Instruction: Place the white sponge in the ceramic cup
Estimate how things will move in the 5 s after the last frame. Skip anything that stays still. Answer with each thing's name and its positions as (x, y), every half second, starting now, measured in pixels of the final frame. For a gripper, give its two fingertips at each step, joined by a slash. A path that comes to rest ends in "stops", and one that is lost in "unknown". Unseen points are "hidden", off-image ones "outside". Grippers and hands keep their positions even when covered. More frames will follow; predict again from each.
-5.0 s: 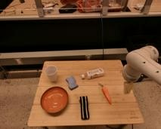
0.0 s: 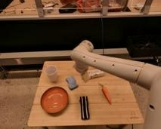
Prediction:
light blue sponge: (72, 83) (72, 82) (71, 82) (71, 82) (71, 82) (70, 82) (70, 81) (70, 81) stops
robot's right gripper: (85, 82)/(74, 70) (83, 83)/(71, 72) (81, 84)/(68, 75) (79, 86)/(66, 77) (79, 87)/(66, 79) (79, 89)/(66, 81) (78, 89)/(66, 81) (78, 89)/(66, 81) (75, 88)/(69, 84) (72, 86)/(71, 85) (71, 83)/(70, 82)

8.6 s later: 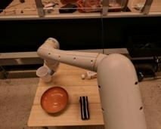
light blue sponge: (50, 70) (49, 70) (52, 68) (59, 64) (56, 63) (54, 63) (51, 64) (47, 66) (44, 67) (44, 67) (43, 68)
robot's right gripper: (54, 72)/(53, 72) (53, 72)/(52, 72) (56, 71)/(54, 70) (64, 67)/(63, 67) (60, 67)/(59, 66) (59, 67)/(58, 67) (58, 68)/(57, 67) (55, 68)/(54, 68) (51, 69)/(50, 69) (51, 70)/(49, 69) (50, 71)/(48, 70)

